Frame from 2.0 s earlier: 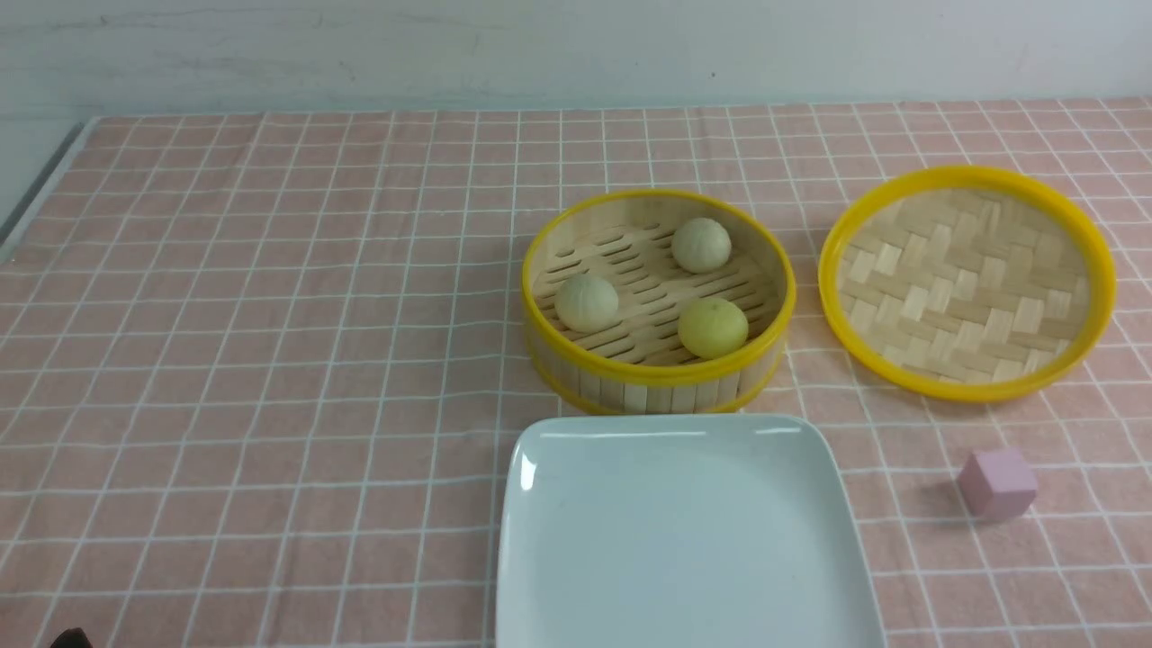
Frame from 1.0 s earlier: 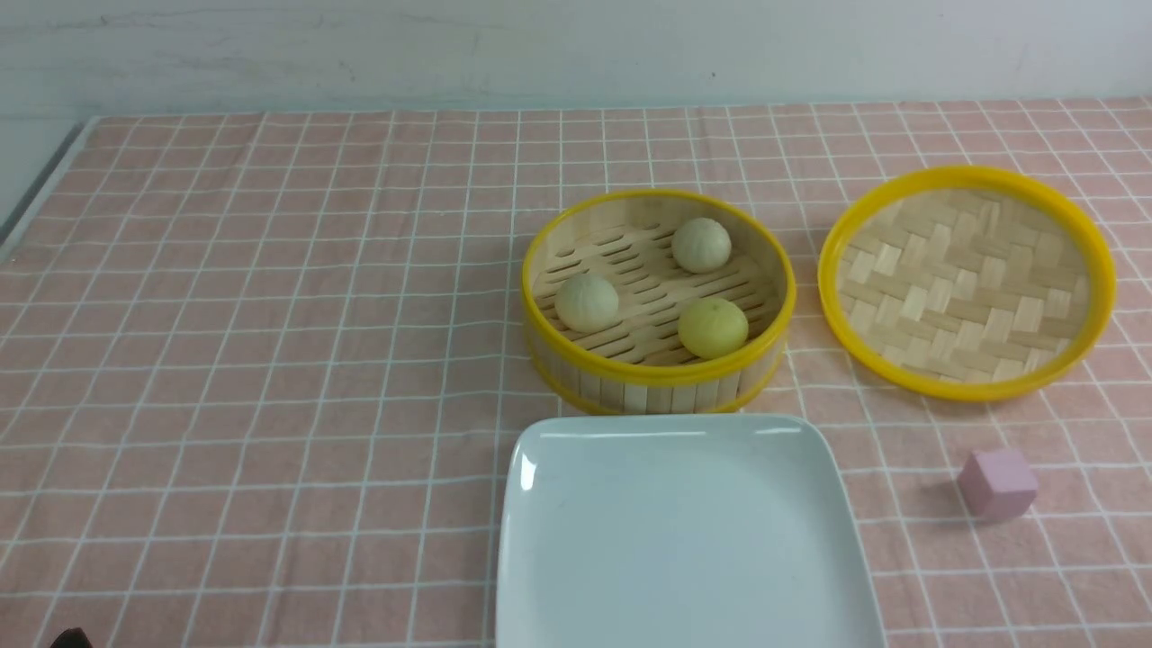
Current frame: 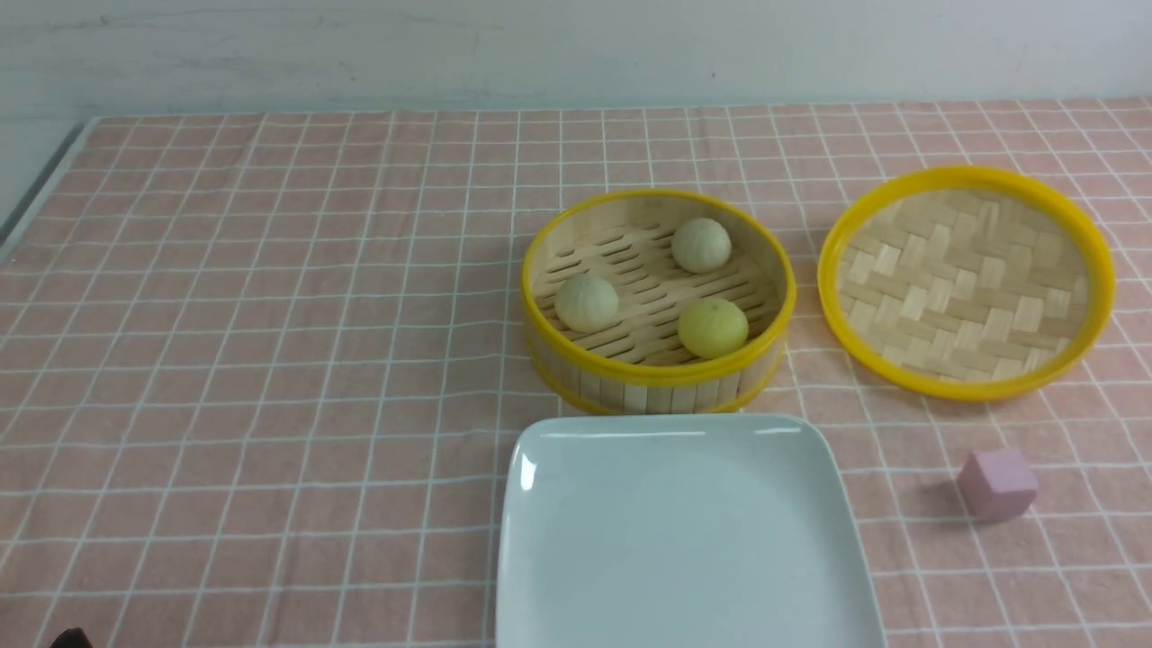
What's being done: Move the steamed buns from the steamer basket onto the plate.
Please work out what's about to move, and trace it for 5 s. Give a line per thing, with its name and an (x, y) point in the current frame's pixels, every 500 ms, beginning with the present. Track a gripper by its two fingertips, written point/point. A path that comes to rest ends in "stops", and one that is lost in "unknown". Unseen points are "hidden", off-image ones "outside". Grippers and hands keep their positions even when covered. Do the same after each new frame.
robot's left gripper: outside outside outside/(49, 555) outside outside (49, 431)/(149, 443) (195, 348)/(277, 369) (235, 331)/(310, 356) stops
robot's right gripper: outside outside outside outside outside (1099, 347)/(1140, 298) (917, 240)/(943, 209) (742, 277)/(763, 246) (718, 315)/(740, 284) (699, 320)/(720, 293) (709, 305)/(709, 304)

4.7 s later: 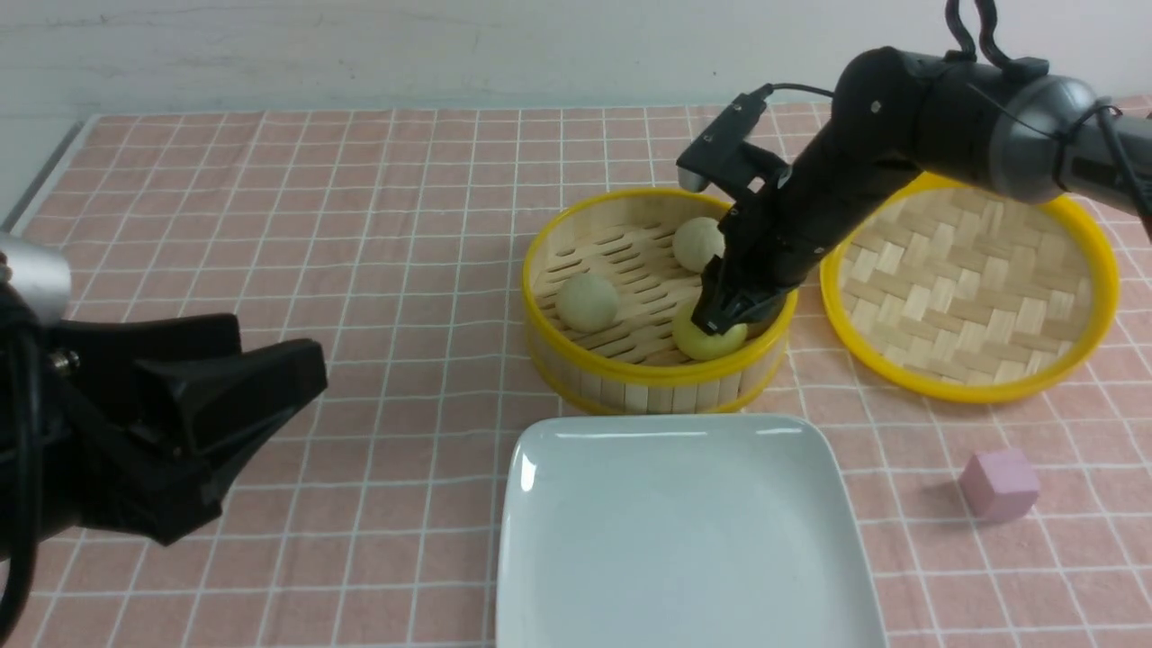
yellow bun: (709, 328) (732, 283) (773, 292) (784, 418) (783, 450) (781, 482) stops
white bun: (700, 245) (700, 245) (700, 245) (700, 245) (700, 245) (700, 245) (700, 245) (701, 245) (704, 240) (723, 214) (776, 189)
robot's left gripper: (242, 336)/(316, 362) (242, 336)/(316, 362) (234, 328)/(308, 353) (231, 326)/(306, 350) (232, 326)/(307, 350) (232, 330)/(307, 356) (243, 340)/(317, 368) (276, 371)/(345, 406) (276, 373)/(345, 407) (275, 372)/(344, 407) (254, 353)/(326, 384)
robot's right gripper: (701, 324)/(715, 305) (717, 231)/(718, 230) (779, 256)/(779, 255) (786, 453)/(787, 452) (766, 443)/(769, 438) (737, 352)/(766, 315) (691, 182)/(727, 149) (689, 241)/(722, 210) (693, 262)/(723, 232) (733, 169)/(735, 167) (849, 103)/(851, 100)

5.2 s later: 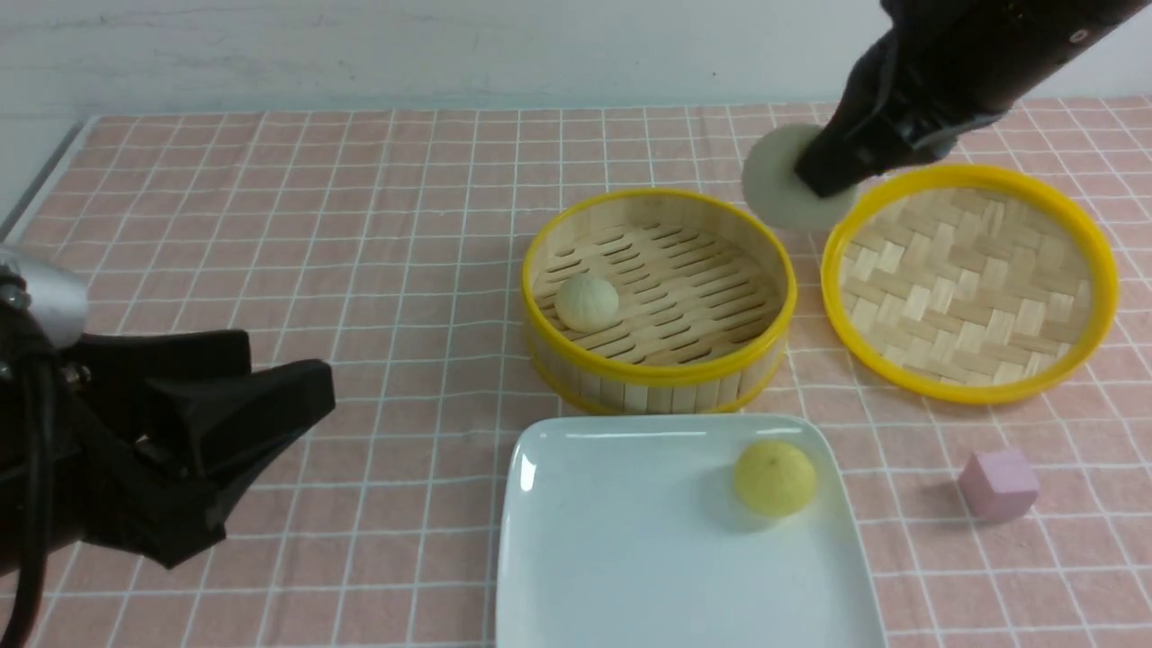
white bun: (797, 178) (760, 276) (722, 374) (684, 472) (683, 485) stops
robot's left gripper: (252, 352)/(325, 383) (252, 352)/(325, 383) (253, 353)/(325, 383) (252, 352)/(325, 383) (252, 352)/(325, 384) (260, 268)/(330, 295) (337, 168)/(390, 185) (441, 146)/(496, 168) (503, 209)/(552, 235) (562, 268)/(603, 303) (578, 288)/(591, 302)
robot's right gripper: (811, 179)/(812, 177) (712, 434)/(713, 432) (688, 464)/(690, 462) (667, 392)/(703, 326) (868, 28)/outside outside outside outside outside outside outside

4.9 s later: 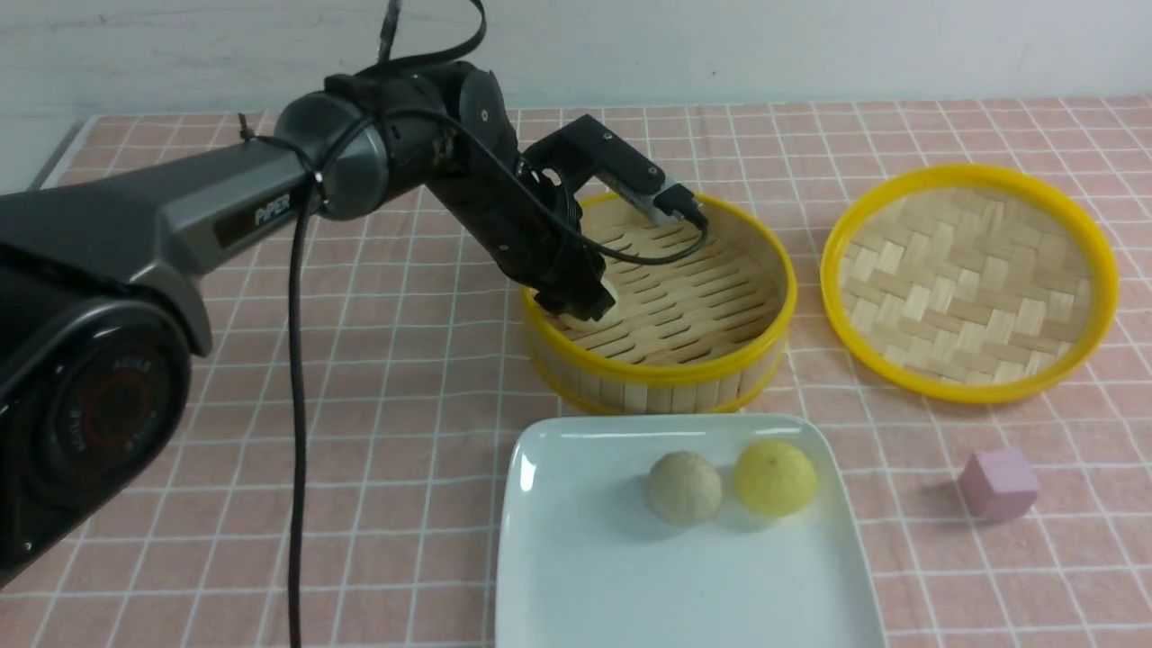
white bun: (587, 302) (583, 276) (549, 150) (504, 133) (533, 247) (571, 413) (590, 489) (613, 511) (633, 529) stops
robot's left gripper: (568, 283)/(596, 310) (585, 287)/(587, 290) (534, 133)/(537, 135) (499, 108)/(503, 110) (525, 247)/(529, 249) (561, 407)/(564, 408) (577, 496)/(580, 497) (595, 506)/(603, 509) (571, 495)/(624, 519) (509, 335)/(572, 368) (221, 101)/(326, 133)

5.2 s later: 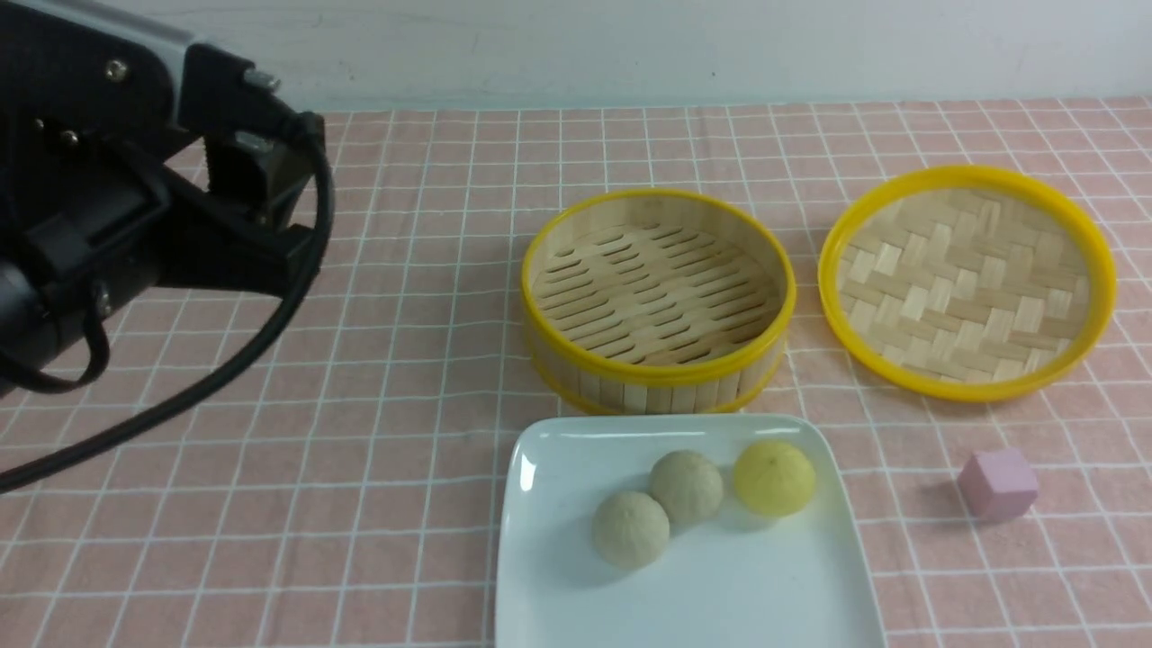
robot's left gripper: (210, 91)/(311, 126) (204, 84)/(279, 106) (202, 84)/(274, 106) (202, 84)/(274, 106) (202, 84)/(274, 106) (202, 84)/(274, 106) (195, 85)/(267, 104) (204, 106)/(259, 83) (199, 111)/(246, 77) outside/(23, 110) outside

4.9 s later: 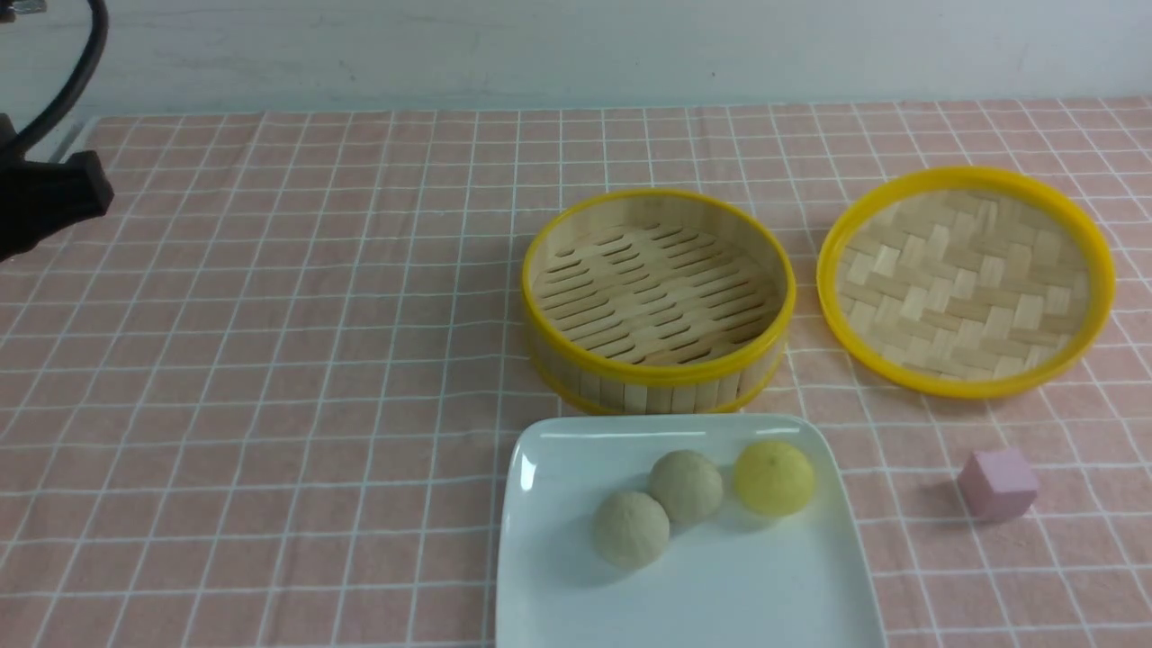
robot's left gripper: outside outside/(62, 114) (360, 118)/(412, 110) (606, 330)/(644, 371) (478, 590)/outside (245, 409)/(295, 421) (197, 292)/(242, 284) (188, 280)/(234, 278) outside outside outside/(44, 601)

